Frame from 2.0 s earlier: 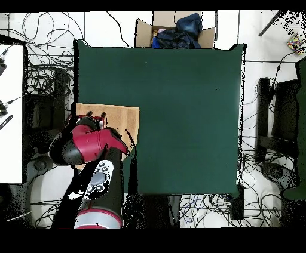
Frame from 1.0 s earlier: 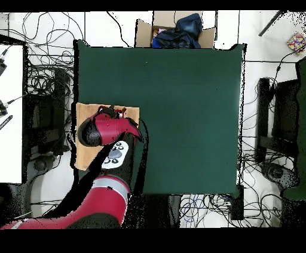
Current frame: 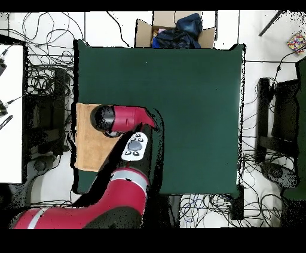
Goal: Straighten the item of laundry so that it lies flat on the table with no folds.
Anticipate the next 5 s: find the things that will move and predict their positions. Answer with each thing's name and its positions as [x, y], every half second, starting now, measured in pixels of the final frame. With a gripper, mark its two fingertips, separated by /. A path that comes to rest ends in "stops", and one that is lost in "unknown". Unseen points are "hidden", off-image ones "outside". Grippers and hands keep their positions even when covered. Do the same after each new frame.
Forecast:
gripper: [126, 123]/[133, 126] [131, 101]/[138, 104] [130, 100]/[137, 103] [125, 104]/[132, 107] [116, 100]/[124, 103] [115, 103]/[123, 107] [117, 109]/[124, 112] [117, 112]/[125, 115] [118, 113]/[121, 114] [119, 112]/[119, 112] [122, 109]/[122, 109]

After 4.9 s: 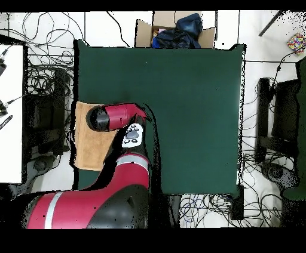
tan towel: [107, 136] [112, 125] [125, 115] [137, 111] [151, 108] [160, 108] [164, 109] [167, 114] [171, 125] [177, 133] [179, 136]
gripper: [121, 111]/[121, 111] [134, 100]/[134, 100] [150, 94]/[150, 94] [167, 96]/[167, 96] [186, 100]/[186, 100] [191, 104]/[191, 104] [195, 108]/[195, 108] [199, 118]/[199, 118] [201, 139]/[201, 139] [208, 149]/[208, 149] [207, 152]/[215, 153]

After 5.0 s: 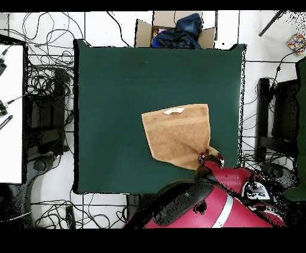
tan towel: [179, 136] [179, 136] [179, 136] [179, 136] [179, 136] [179, 136] [179, 136] [180, 136] [182, 138] [184, 139] [185, 139]
gripper: [207, 152]/[215, 153] [194, 149]/[202, 151] [177, 138]/[185, 140] [170, 127]/[178, 129] [164, 124]/[172, 126] [172, 115]/[180, 117] [173, 108]/[181, 110] [173, 108]/[181, 110] [180, 109]/[187, 111] [185, 109]/[192, 112] [190, 110]/[198, 112]

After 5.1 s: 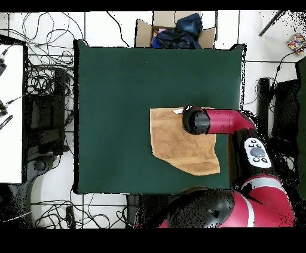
tan towel: [185, 139] [185, 139] [185, 139] [186, 140] [187, 142] [187, 142] [187, 141] [189, 139] [193, 132] [195, 127] [195, 126]
gripper: [190, 110]/[198, 113] [189, 111]/[197, 113] [191, 113]/[199, 116] [194, 117]/[201, 120] [195, 121]/[202, 123] [194, 118]/[202, 118] [195, 117]/[203, 116] [199, 112]/[207, 112] [203, 104]/[211, 105] [205, 100]/[213, 100] [206, 99]/[214, 101]

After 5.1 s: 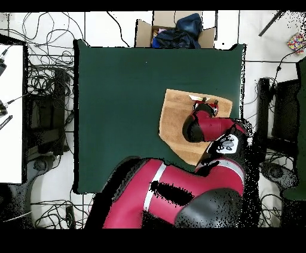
gripper: [205, 99]/[213, 101] [199, 105]/[207, 107] [181, 111]/[189, 113] [167, 122]/[174, 125] [158, 133]/[166, 135] [156, 136]/[163, 139] [155, 140]/[163, 143] [155, 146]/[163, 147] [154, 149]/[162, 150] [159, 150]/[167, 151] [172, 150]/[180, 151]

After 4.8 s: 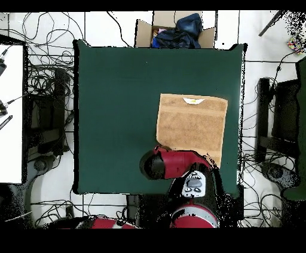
gripper: [169, 150]/[177, 152] [172, 149]/[180, 150] [168, 145]/[176, 145] [169, 144]/[173, 143] [171, 144]/[171, 144] [170, 144]/[170, 144] [170, 144]/[170, 144] [169, 144]/[169, 144] [172, 143]/[172, 143] [180, 138]/[180, 138] [182, 136]/[182, 136]

